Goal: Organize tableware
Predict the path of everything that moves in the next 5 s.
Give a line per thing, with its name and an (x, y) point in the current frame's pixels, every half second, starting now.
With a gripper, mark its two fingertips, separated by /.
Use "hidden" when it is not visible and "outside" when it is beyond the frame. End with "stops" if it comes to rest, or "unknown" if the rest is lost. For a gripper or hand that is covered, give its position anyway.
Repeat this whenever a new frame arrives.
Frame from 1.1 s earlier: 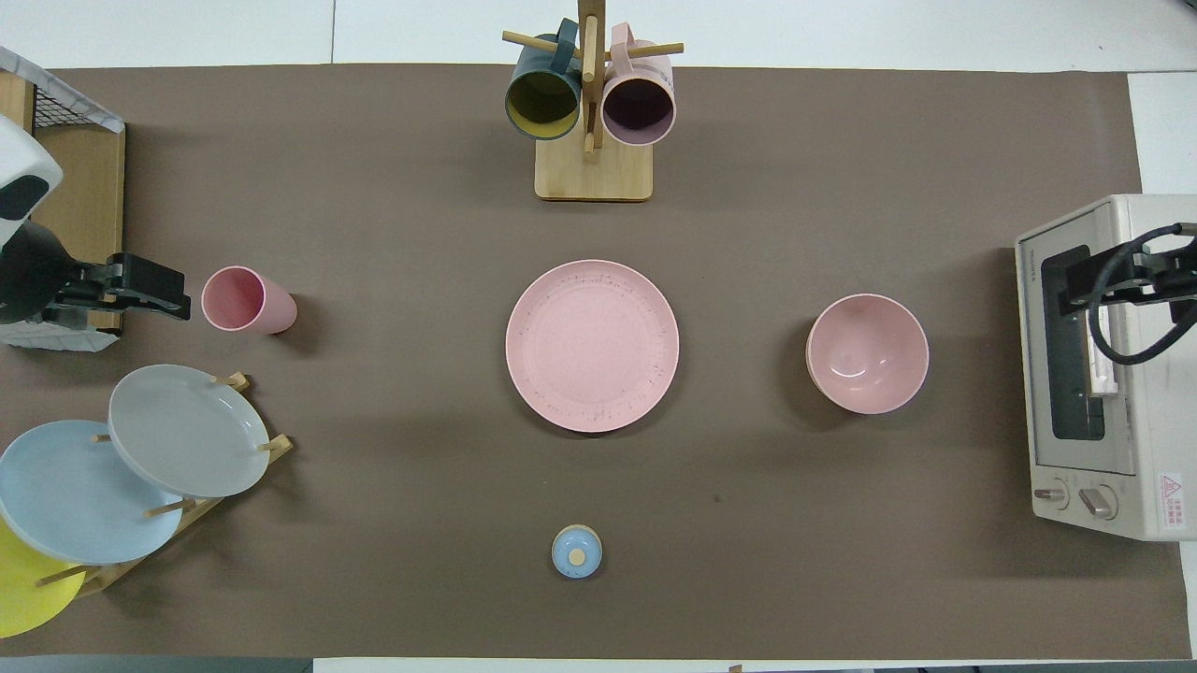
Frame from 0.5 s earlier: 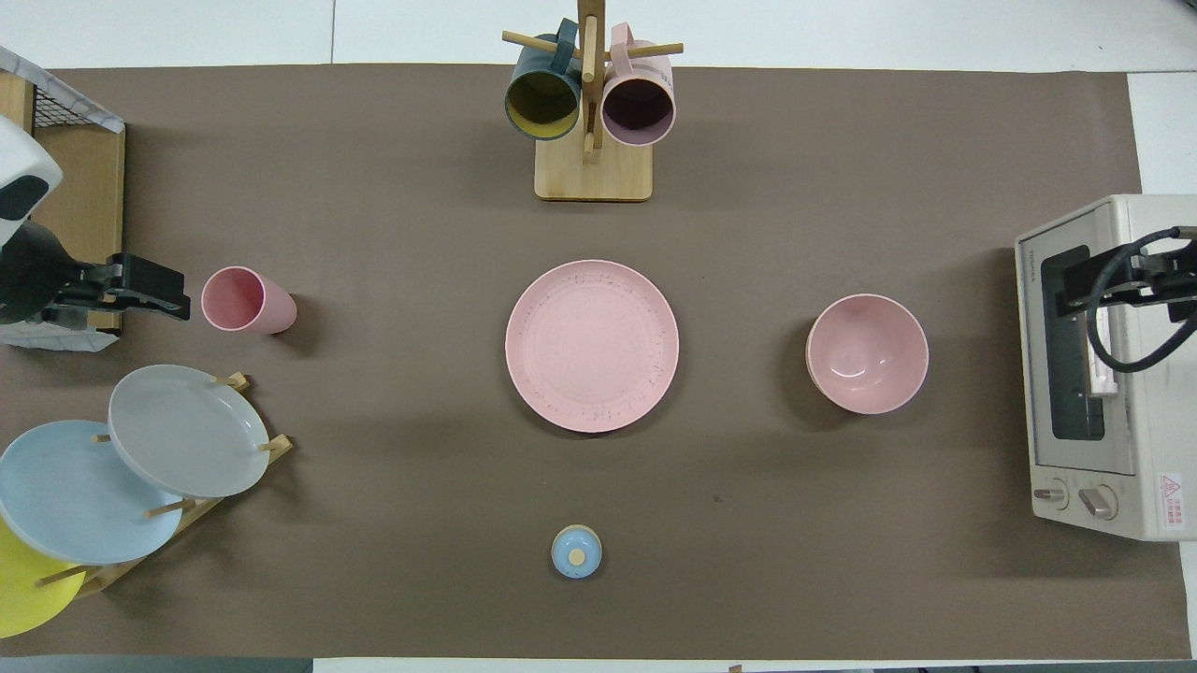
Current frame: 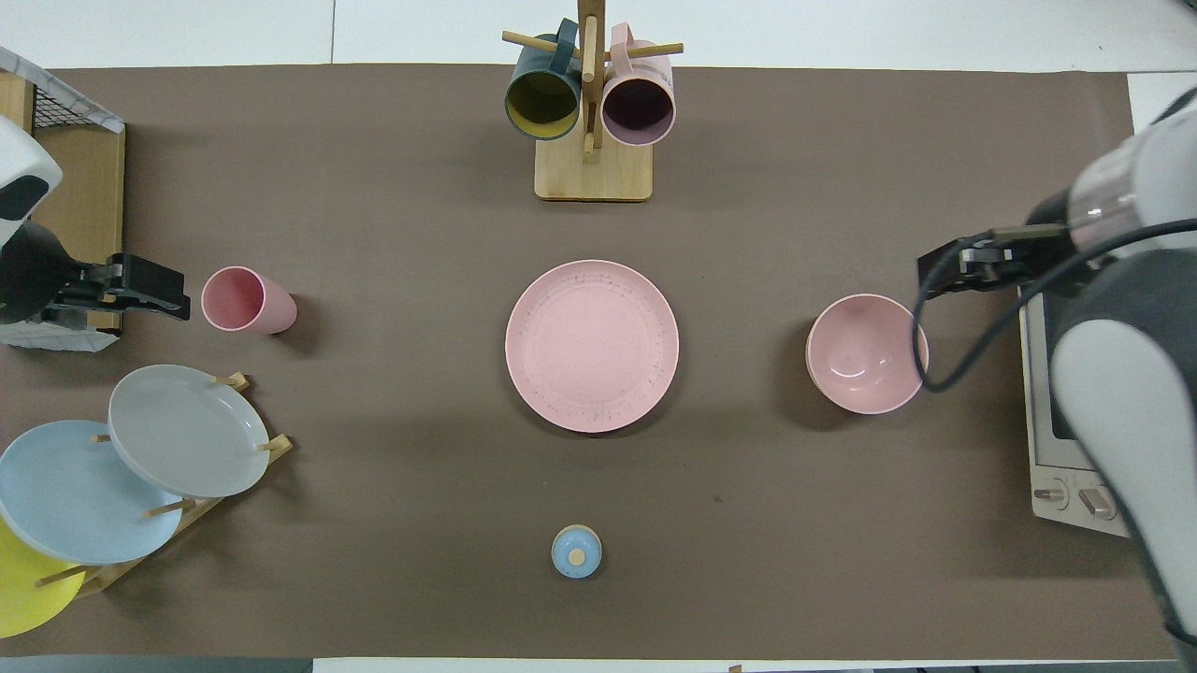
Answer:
pink bowl: (868, 353) (868, 353) (868, 353) (868, 353) (860, 355) (781, 336) (618, 373) (593, 373) (593, 370) (593, 370) hidden
robot's left gripper: (177, 306)/(78, 316) (177, 306)/(78, 316) (177, 306)/(79, 316) (178, 306)/(80, 316) (177, 304)/(79, 314) (177, 294)/(79, 305) (249, 248)/(169, 258) (285, 265)/(215, 276) (290, 271)/(222, 284) (279, 286)/(249, 292) (262, 287)/(259, 288)
robot's right gripper: (1009, 284)/(918, 287) (858, 314)/(791, 319) (838, 355)/(781, 359) (821, 367)/(795, 369) (804, 369)/(801, 369) (745, 349)/(741, 350) (543, 376)/(539, 376) (533, 362)/(529, 362) (536, 362)/(532, 361) (558, 367)/(524, 363) (700, 298)/(635, 291)

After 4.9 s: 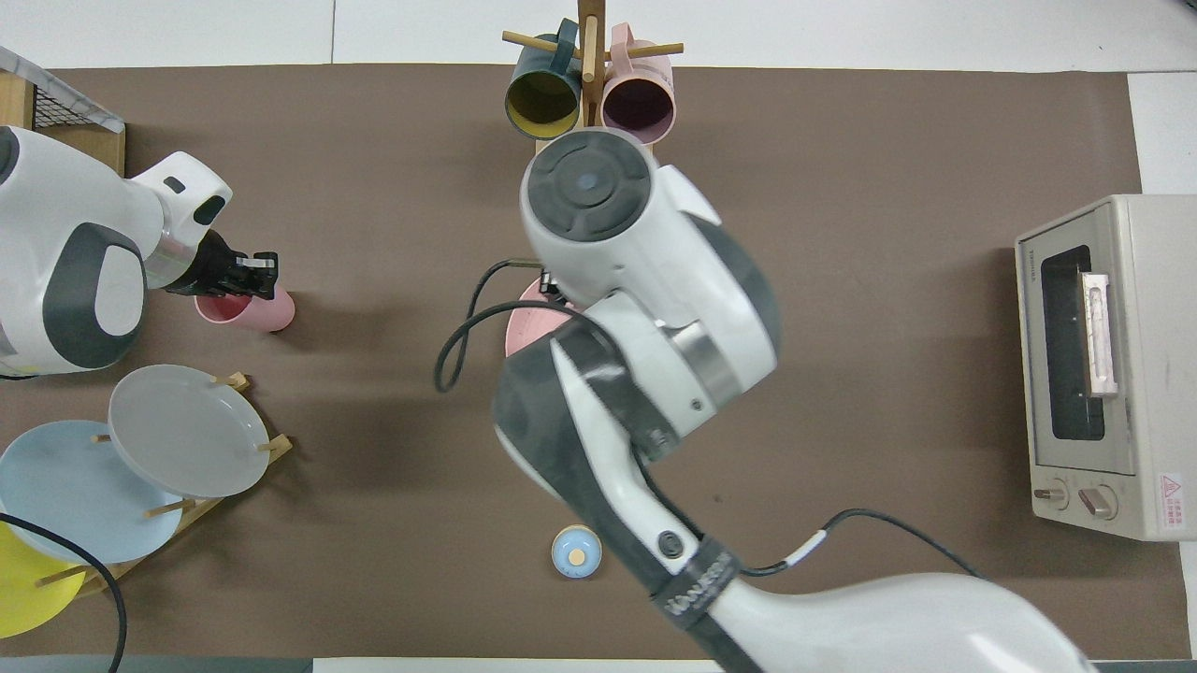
pink cup: (243, 299) (256, 277) (463, 317) (542, 338) hidden hidden hidden (595, 365) stops
robot's left gripper: (264, 288)/(260, 288) (273, 253)/(269, 254) (494, 292)/(489, 294) (595, 319)/(591, 321) (611, 323)/(608, 324) (611, 333)/(607, 335) (609, 333)/(601, 337) (628, 314)/(569, 346) (564, 290)/(491, 327) (516, 273)/(438, 307) (209, 241)/(112, 254)
robot's right gripper: (645, 313)/(586, 306) (924, 278)/(836, 271) (1074, 308)/(974, 307) (1112, 325)/(1014, 326) (1125, 317)/(1027, 315) (1162, 321)/(1062, 315) (1168, 324)/(1069, 316) (1168, 324)/(1069, 316) (1172, 323)/(1072, 315) (1193, 320)/(1092, 310) (1187, 316)/(1085, 307)

